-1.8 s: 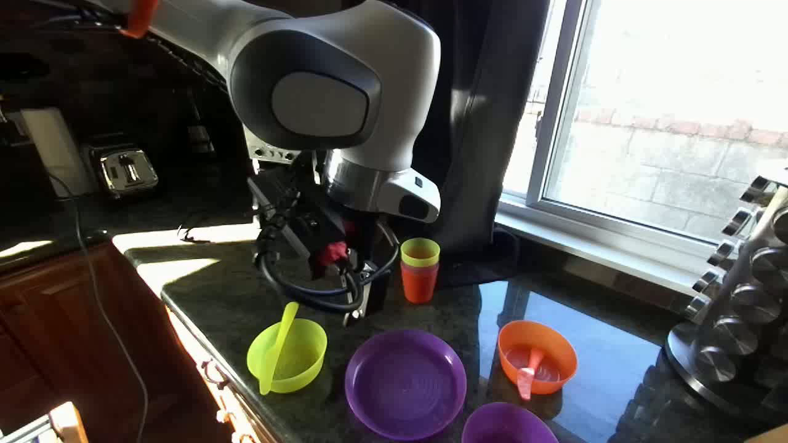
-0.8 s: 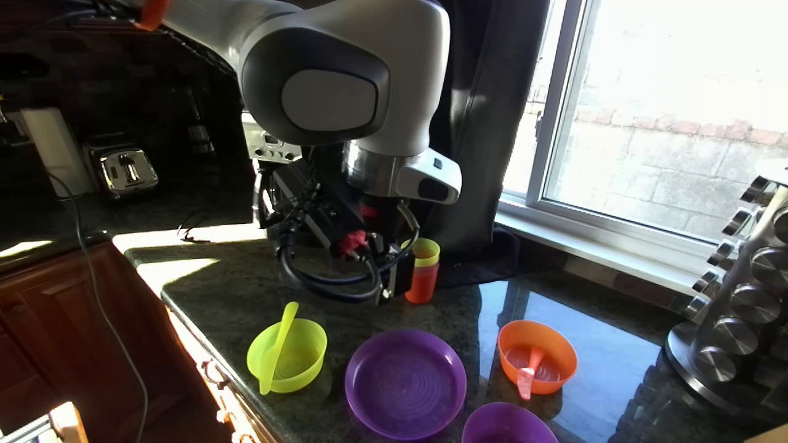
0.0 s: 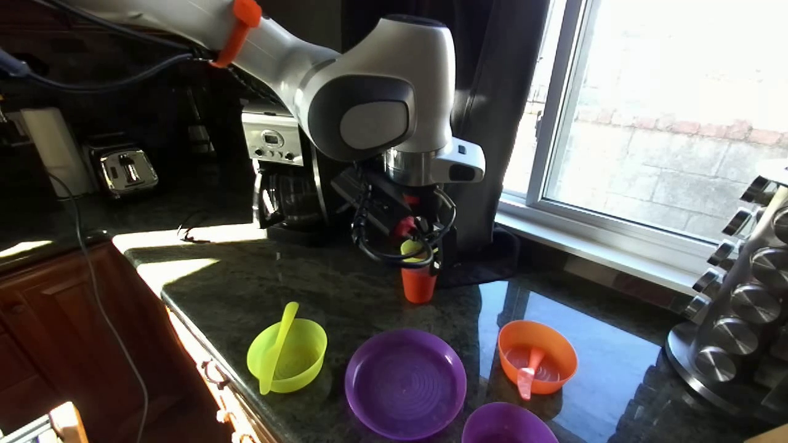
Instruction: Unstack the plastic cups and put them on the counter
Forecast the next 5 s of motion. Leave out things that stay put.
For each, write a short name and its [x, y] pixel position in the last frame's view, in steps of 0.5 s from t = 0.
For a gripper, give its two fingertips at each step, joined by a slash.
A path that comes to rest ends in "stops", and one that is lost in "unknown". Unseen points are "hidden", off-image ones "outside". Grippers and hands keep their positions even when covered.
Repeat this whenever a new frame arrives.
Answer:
lime green plastic cup: [420, 263] [420, 263] [420, 263] [421, 261] [421, 257] [422, 252] [426, 232] [447, 226] [464, 232] [468, 266] [472, 283]
gripper: [434, 273]/[402, 245] [444, 270]/[411, 244] [444, 265]/[420, 246] [437, 261]/[432, 257] [438, 258]/[437, 258] [439, 246]/[437, 245] [440, 222]/[439, 222] [455, 188]/[454, 188] [484, 233]/[483, 232] [486, 268]/[485, 266] [490, 285]/[490, 284]

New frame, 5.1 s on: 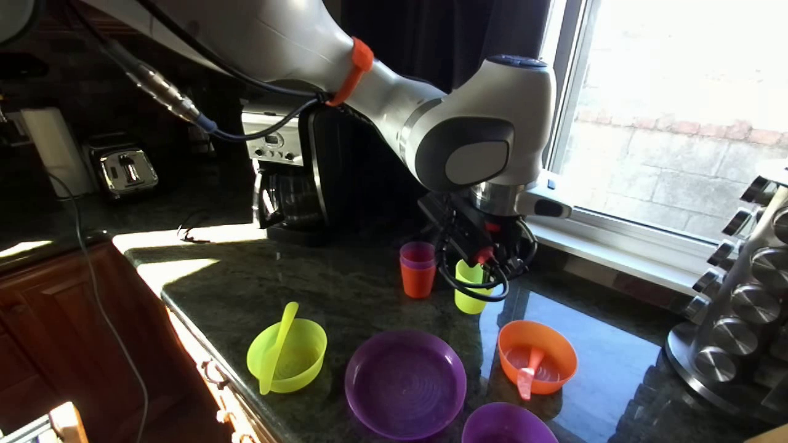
gripper: [491, 287]/[490, 286] [489, 298]/[487, 296] [497, 295]/[481, 276] [474, 275]/[446, 244] [441, 280]/[414, 249] [434, 283]/[410, 255] [428, 280]/[409, 257] [432, 276]/[414, 255] [430, 271]/[420, 260] [427, 265]/[426, 264] [427, 256]/[426, 255]

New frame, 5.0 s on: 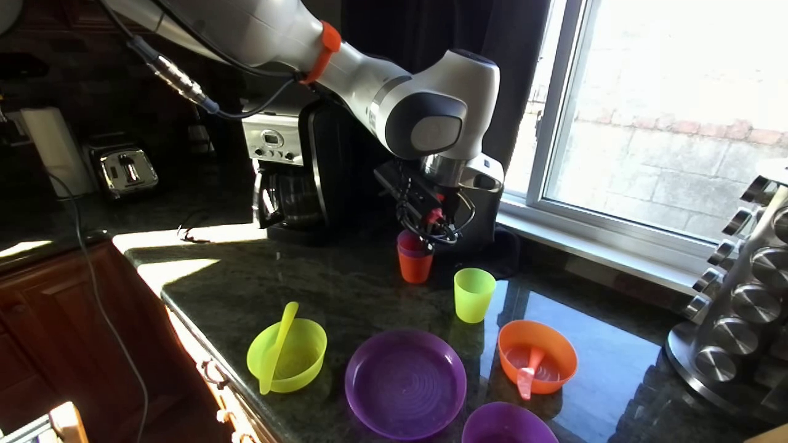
purple plastic cup: [415, 253] [411, 253] [408, 266] [408, 270] [409, 269] [411, 256] [410, 240] [391, 230] [359, 240] [350, 254] [356, 266]
orange plastic cup: [415, 261] [411, 262] [408, 276] stops
gripper: [427, 256]/[426, 255] [424, 255]/[423, 254] [421, 267]/[420, 266] [421, 273]/[419, 271] [421, 272]/[420, 271] [424, 259]/[423, 258] [425, 238]/[424, 237] [409, 222]/[408, 222] [372, 232]/[371, 232] [362, 252]/[361, 251] [371, 266]/[370, 265]

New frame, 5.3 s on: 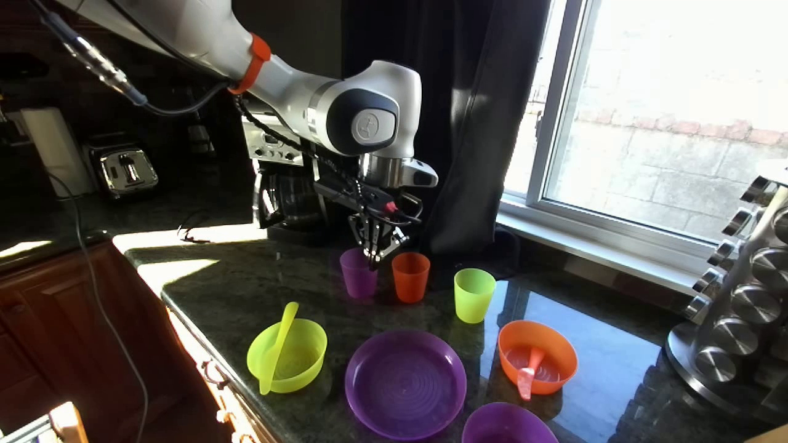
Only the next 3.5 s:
gripper: [374, 269]/[373, 269] [377, 272]/[375, 271] [386, 275]/[366, 263] [391, 258]/[358, 239] [397, 233]/[361, 215] [408, 212]/[366, 196] [416, 197]/[370, 184] [416, 196]/[369, 183]

